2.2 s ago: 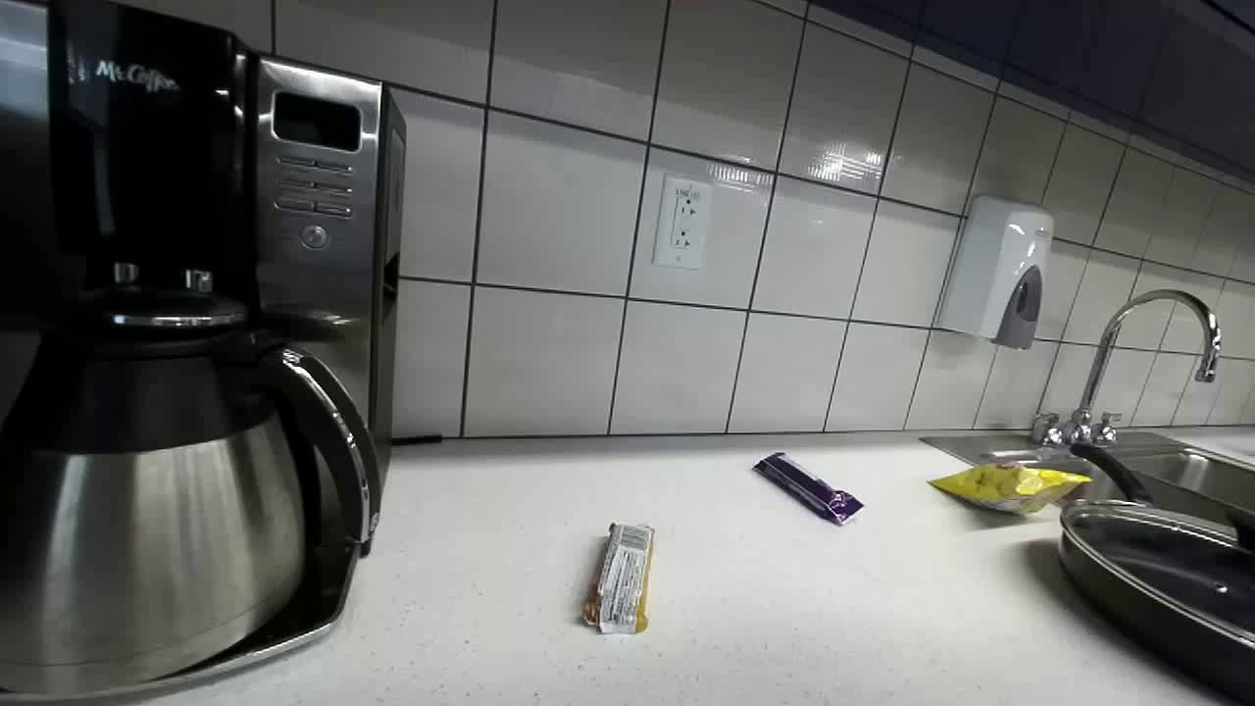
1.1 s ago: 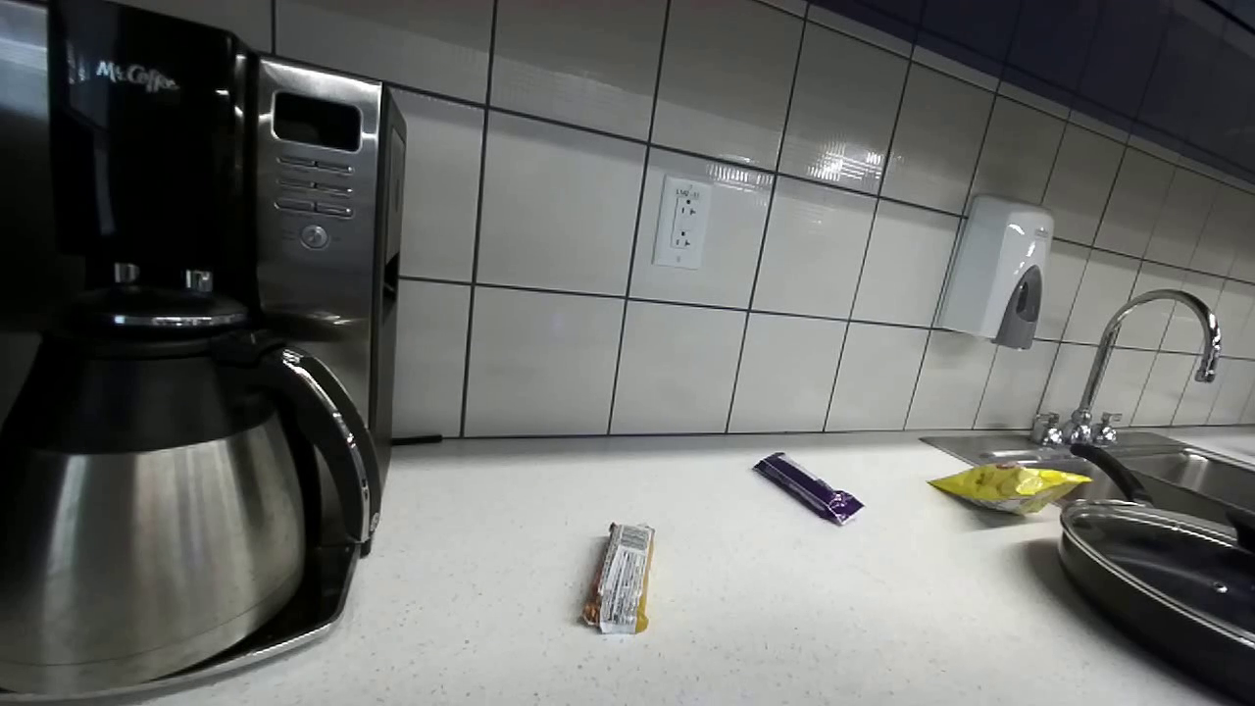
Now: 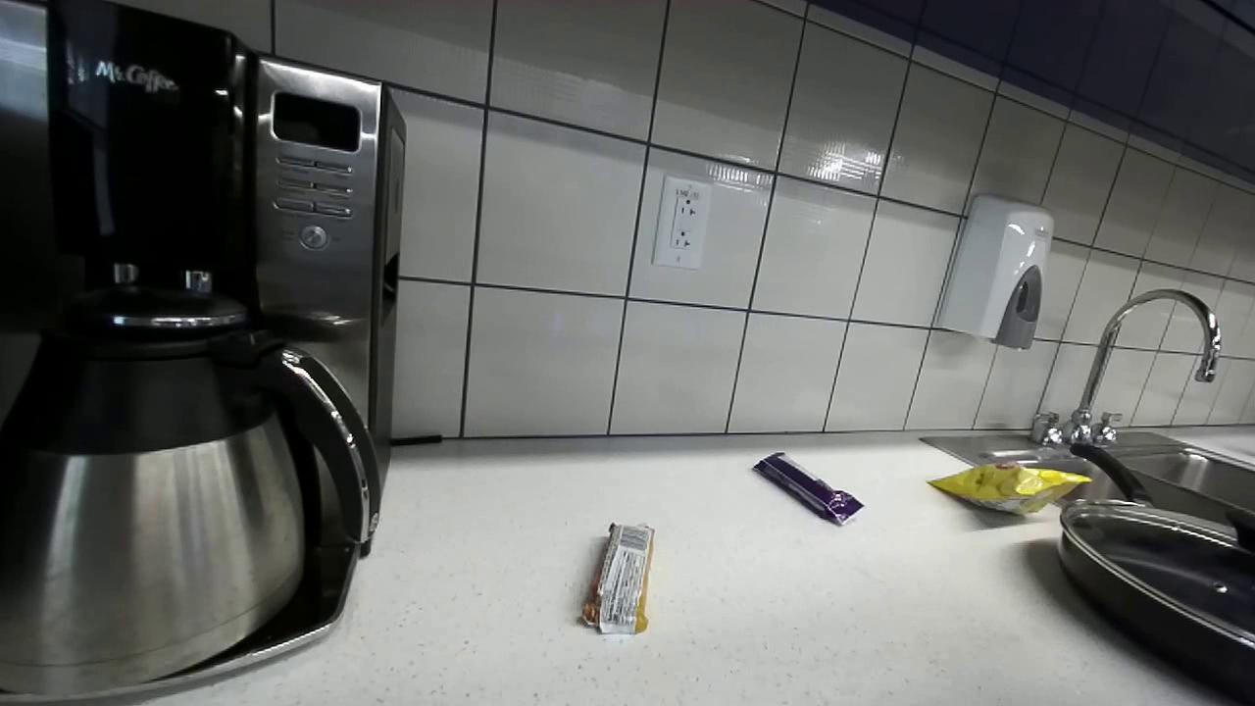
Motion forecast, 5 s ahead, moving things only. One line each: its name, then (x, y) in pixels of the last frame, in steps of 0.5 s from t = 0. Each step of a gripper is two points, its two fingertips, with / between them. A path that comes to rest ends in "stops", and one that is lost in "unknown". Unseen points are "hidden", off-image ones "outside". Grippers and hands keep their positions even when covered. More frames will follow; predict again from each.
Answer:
gripper: outside outside outside outside outside outside outside outside outside outside/(1248, 502) outside/(1235, 515)

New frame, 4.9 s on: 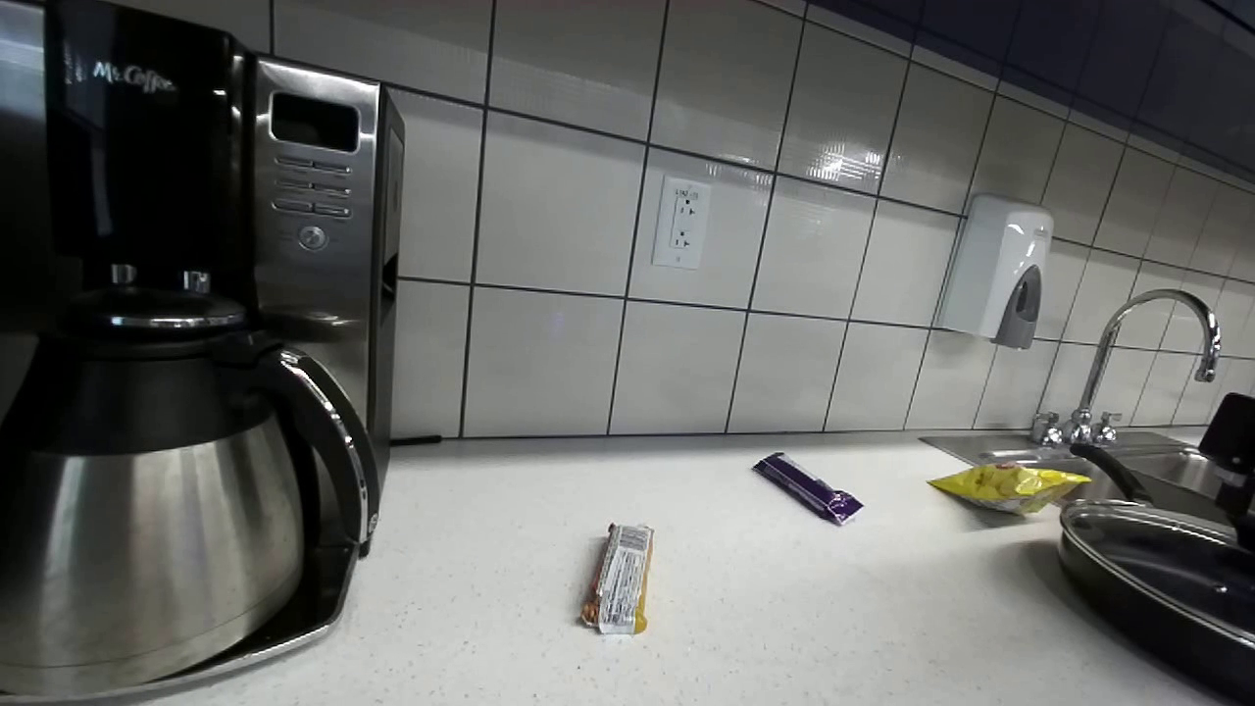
glass pan lid with black knob: (1212, 569) (1212, 569) (1212, 569) (1212, 569) (1205, 556) (1172, 529) (1134, 531) (1086, 549) (1038, 584) (986, 614) (940, 625)
gripper: outside/(1237, 514) outside/(1230, 522) outside/(1224, 533) outside/(1230, 543) outside/(1220, 521) (1234, 484)/(1185, 483) (1168, 478)/(1130, 482) (1079, 480)/(1052, 490) (1027, 500)/(1006, 518) (983, 538)/(963, 560) (941, 556)/(919, 579)

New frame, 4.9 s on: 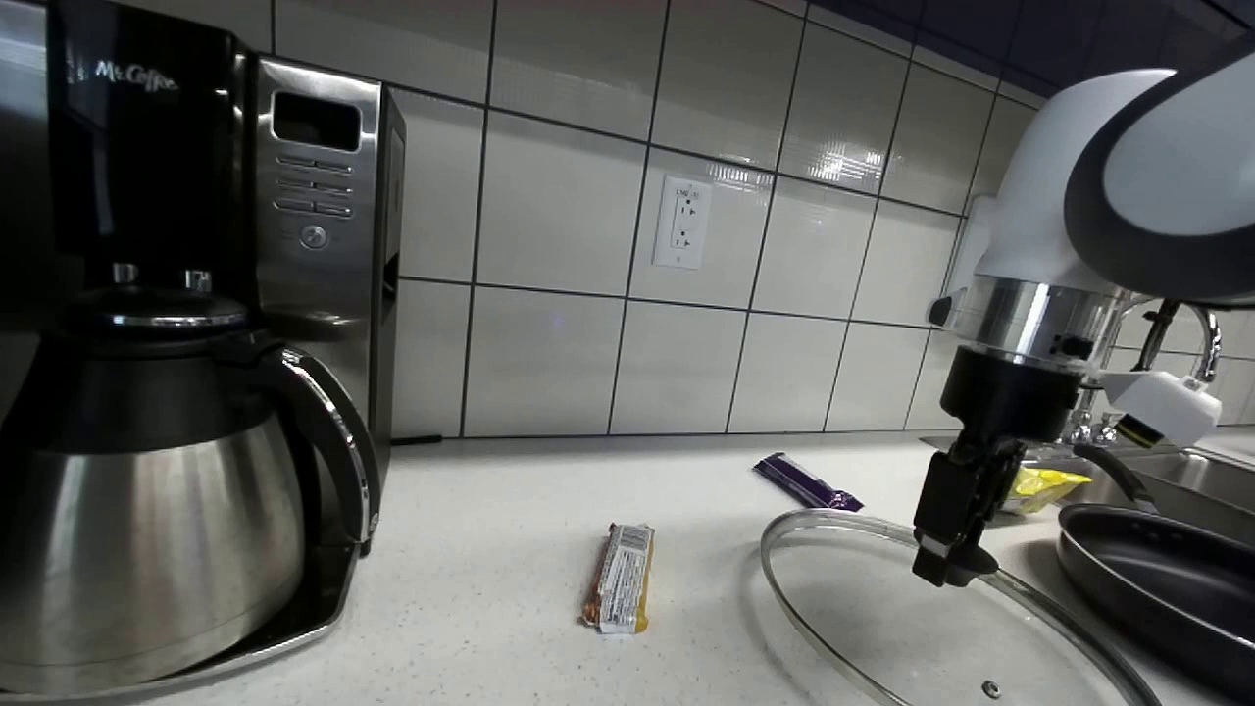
glass pan lid with black knob: (947, 624) (923, 628) stops
gripper: (951, 553)/(930, 576) (924, 562)/(901, 585) (920, 560)/(897, 584) (915, 531)/(880, 562) (913, 525)/(879, 555) (913, 525)/(879, 556) (913, 525)/(879, 556) (918, 523)/(884, 554) (926, 505)/(892, 532) (909, 483)/(872, 501) (872, 483)/(837, 501)

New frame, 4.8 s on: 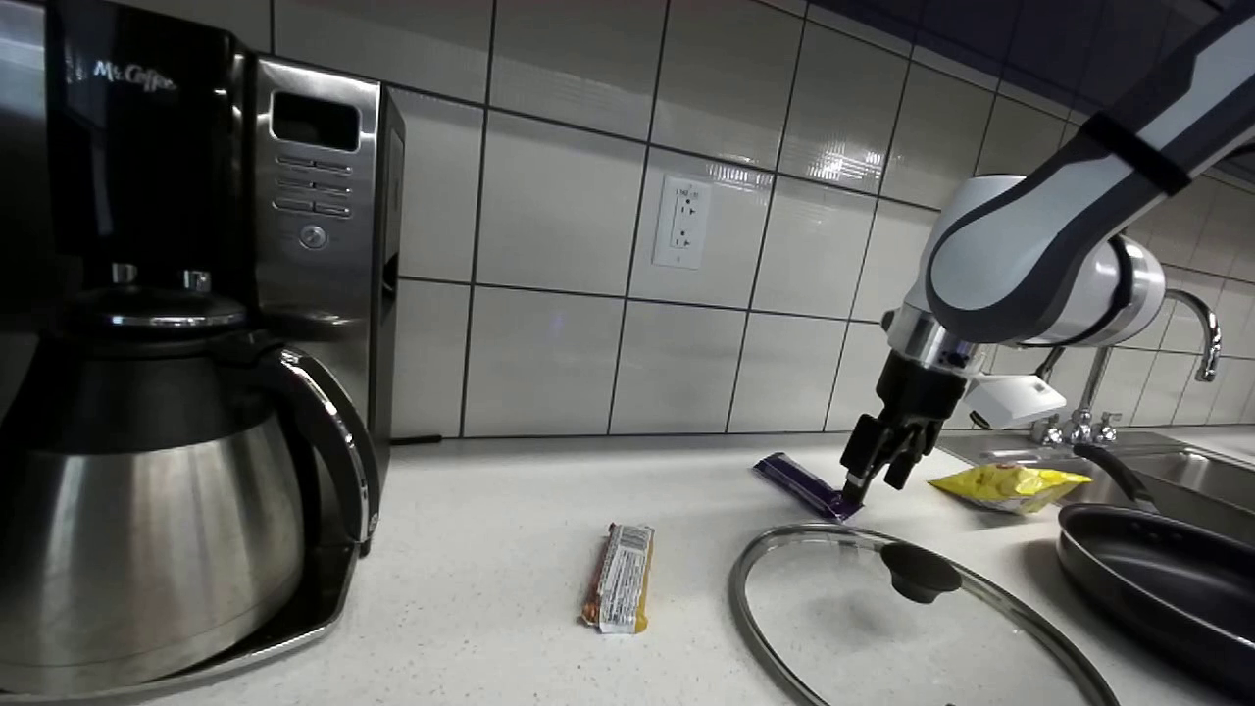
purple snack bar: (808, 486) (808, 486) (808, 486) (808, 486) (808, 481) (810, 471) (843, 464) (882, 457) (965, 455) (1077, 469) (1188, 482)
gripper: (890, 484)/(854, 503) (854, 479)/(820, 497) (841, 479)/(806, 497) (822, 481)/(799, 493) (809, 482)/(805, 484) (810, 474)/(806, 476) (841, 461)/(837, 463) (882, 458)/(878, 460) (964, 452)/(960, 455) (1063, 467)/(1057, 469) (1218, 497)/(1211, 498)

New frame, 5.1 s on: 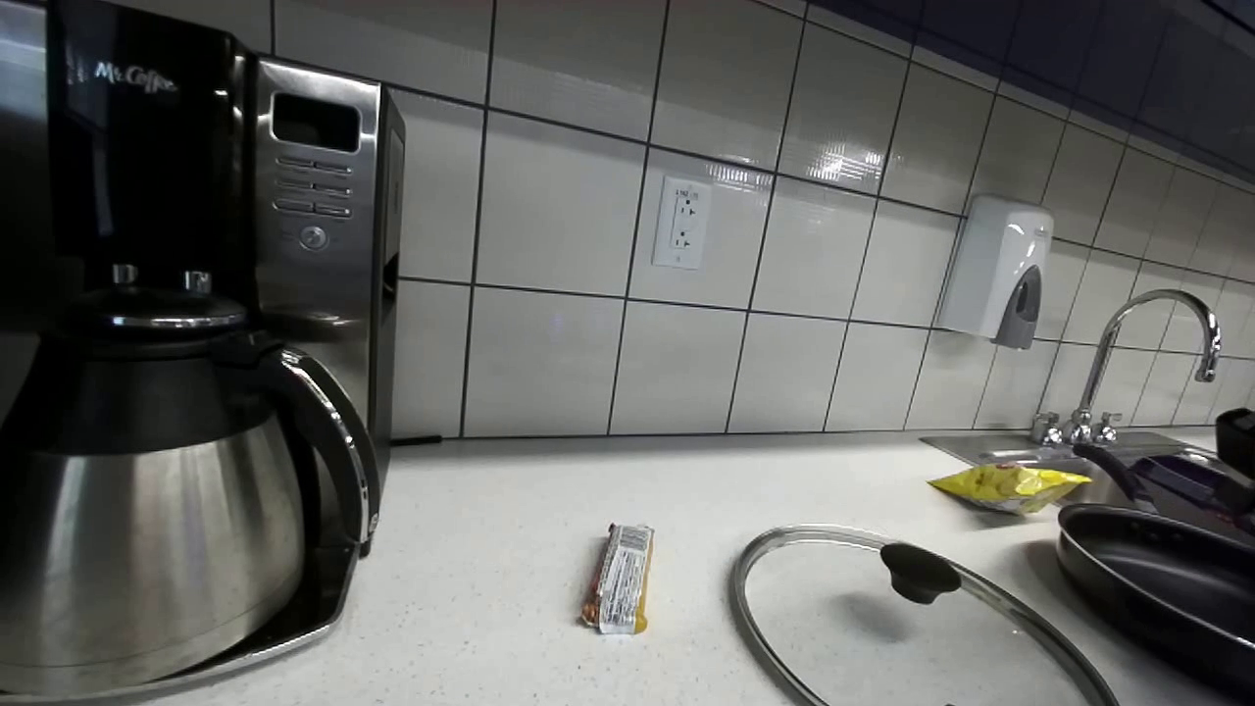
purple snack bar: (1208, 488) (1247, 504) hidden hidden hidden hidden hidden hidden hidden hidden hidden
gripper: (1239, 503)/(1232, 504) outside outside outside outside outside/(1202, 511) (1138, 478)/(1077, 475) (1059, 465)/(1014, 465) (1063, 467)/(1017, 467) (1063, 467)/(1017, 467) (1035, 468)/(991, 474)

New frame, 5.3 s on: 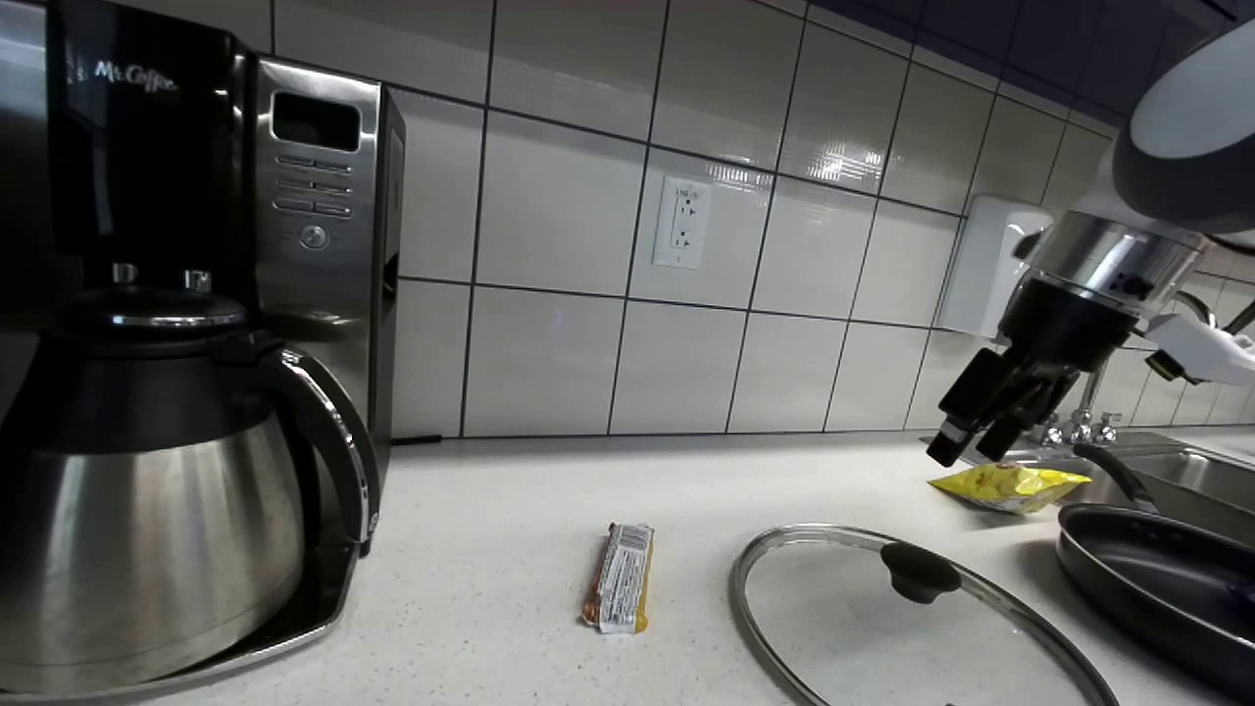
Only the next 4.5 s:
gripper: (985, 454)/(944, 462) (882, 437)/(845, 451) (805, 427)/(768, 442) (770, 454)/(731, 470) (739, 487)/(697, 506) (708, 484)/(665, 505) (708, 484)/(665, 506) (671, 480)/(647, 525) (639, 494)/(622, 547) (611, 499)/(624, 559)

